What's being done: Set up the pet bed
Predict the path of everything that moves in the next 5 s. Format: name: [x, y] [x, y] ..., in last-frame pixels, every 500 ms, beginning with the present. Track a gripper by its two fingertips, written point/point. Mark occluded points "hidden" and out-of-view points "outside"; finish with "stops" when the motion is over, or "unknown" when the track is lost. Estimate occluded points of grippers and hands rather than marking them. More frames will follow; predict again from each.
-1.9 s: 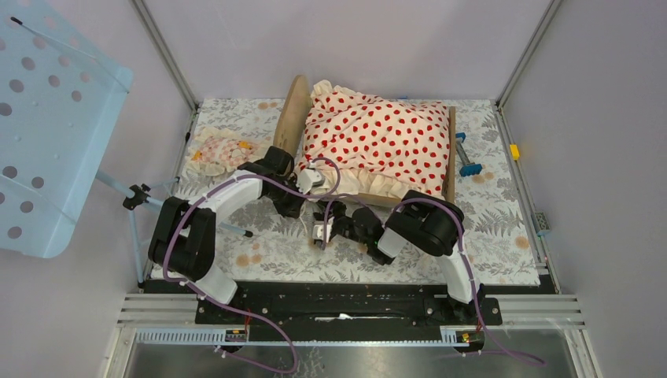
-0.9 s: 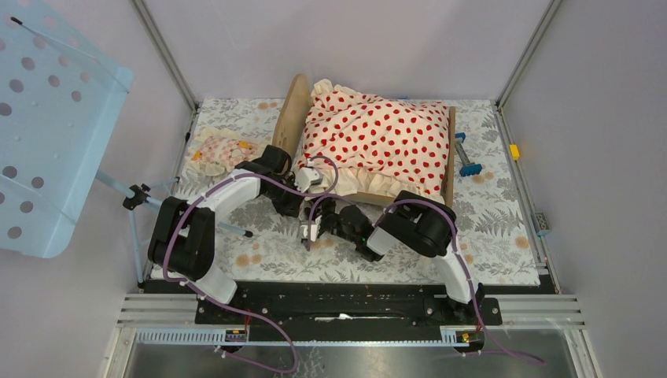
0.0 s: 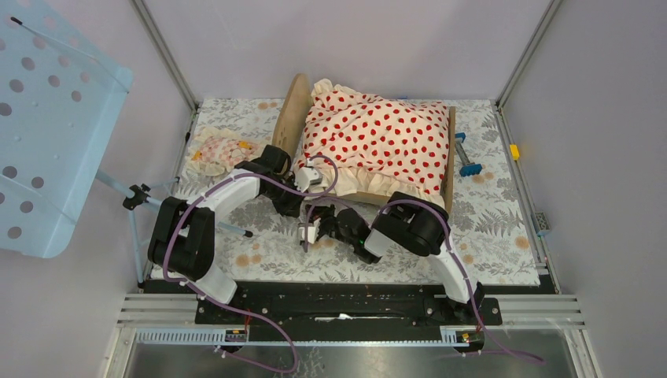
robot's left gripper: [298, 215]/[299, 215] [296, 205]/[298, 209] [295, 201]/[299, 205] [289, 205]/[299, 206] [279, 222]/[290, 217] [281, 217]/[293, 212] [285, 207]/[295, 202] [291, 203]/[292, 202] [296, 204]/[296, 203] [293, 199]/[295, 198] [292, 205]/[300, 203]
robot's right gripper: [306, 206]/[306, 206] [315, 209]/[315, 209] [318, 209]/[319, 207] [319, 216]/[325, 209] [335, 219]/[343, 212] [350, 222]/[359, 214] [354, 223]/[364, 215] [359, 224]/[371, 216] [365, 225]/[377, 216] stops

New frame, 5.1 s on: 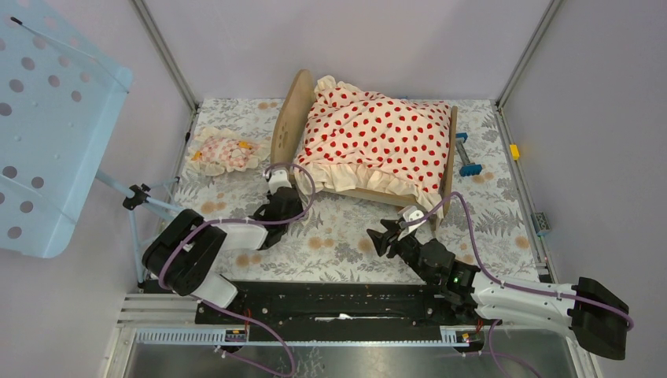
robot's left gripper: [291, 204]/[300, 202] [291, 203]/[300, 202] [297, 201]/[298, 201] [291, 201]/[292, 201] [300, 195]/[300, 195] [303, 191]/[304, 191] [310, 189]/[310, 189] [323, 192]/[323, 193] [332, 195]/[333, 196] [327, 199]/[328, 200] [321, 195]/[321, 196]
robot's right gripper: [367, 229]/[380, 220] [367, 229]/[380, 221] [368, 229]/[381, 220] [368, 230]/[381, 222] [368, 232]/[381, 223] [366, 233]/[379, 224] [364, 235]/[376, 226] [367, 231]/[380, 222] [370, 230]/[384, 221] [356, 204]/[371, 202] [343, 204]/[357, 205]

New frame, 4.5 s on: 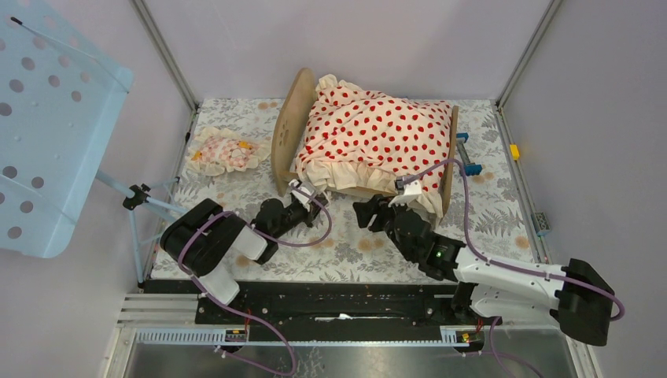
robot's left gripper: [327, 199]/[328, 200] [321, 195]/[321, 195] [323, 197]/[323, 198] [322, 197]/[322, 197] [321, 198]/[321, 198] [322, 199]/[322, 199] [323, 199]/[323, 199] [323, 198]/[323, 199] [318, 195]/[327, 202] [313, 191]/[323, 197] [308, 198]/[314, 199]
robot's right gripper: [355, 203]/[370, 201] [343, 204]/[357, 205] [337, 208]/[351, 211] [328, 199]/[342, 203] [325, 187]/[336, 193] [323, 189]/[333, 196] [323, 185]/[331, 191] [326, 186]/[326, 186] stops

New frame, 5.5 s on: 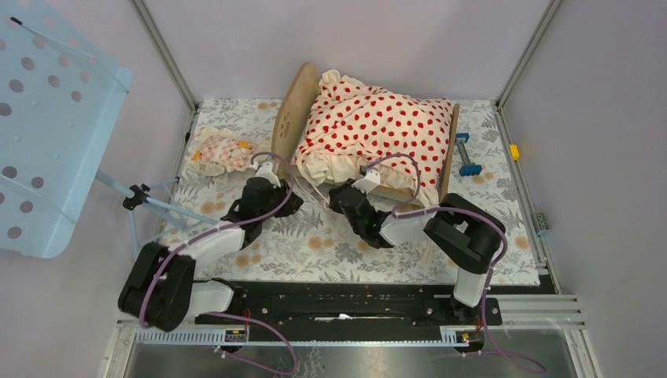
wooden pet bed frame: [367, 141] [367, 141] [369, 140] [386, 136] [403, 133] stops
red-dotted ruffled cushion: [376, 137] [376, 136] [378, 135] [393, 131] [408, 127] stops
robot's left gripper: [296, 201]/[302, 200] [267, 163]/[293, 160] [264, 137]/[290, 136] [309, 159]/[327, 164] [308, 163]/[331, 169] [301, 160]/[325, 166] [273, 168]/[302, 171] [256, 184]/[286, 185] [254, 190]/[285, 191] stops
robot's right gripper: [332, 191]/[332, 191] [344, 194]/[352, 195] [385, 201]/[398, 203] [443, 187]/[457, 194] [418, 180]/[429, 182] [382, 221]/[394, 217] [344, 215]/[358, 214] [326, 207]/[340, 209] [340, 219]/[340, 219] [358, 235]/[358, 235] [364, 217]/[377, 217]

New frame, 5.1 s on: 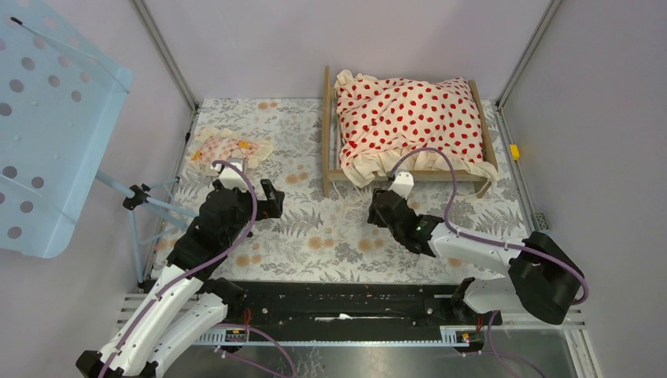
robot's right gripper: [370, 209]/[383, 209] [353, 213]/[363, 203] [359, 221]/[357, 206] [355, 215]/[351, 202] [354, 211]/[351, 201] [354, 209]/[354, 209] [362, 206]/[362, 206] [373, 213]/[373, 213] [365, 210]/[365, 210] [329, 207]/[329, 206] [322, 220]/[323, 210]

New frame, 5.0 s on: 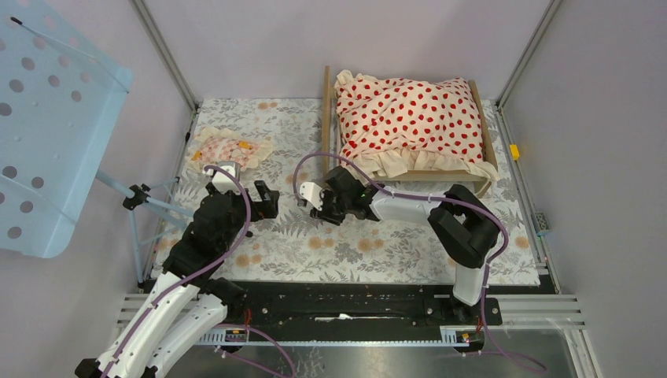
robot's right gripper: [322, 220]/[324, 210] [332, 205]/[332, 204] [340, 185]/[340, 185] [345, 187]/[345, 187] [353, 185]/[353, 185] [341, 196]/[349, 187] [354, 204]/[364, 200] [358, 218]/[356, 196] [362, 235]/[351, 220] [357, 226]/[346, 214] [359, 221]/[351, 213]

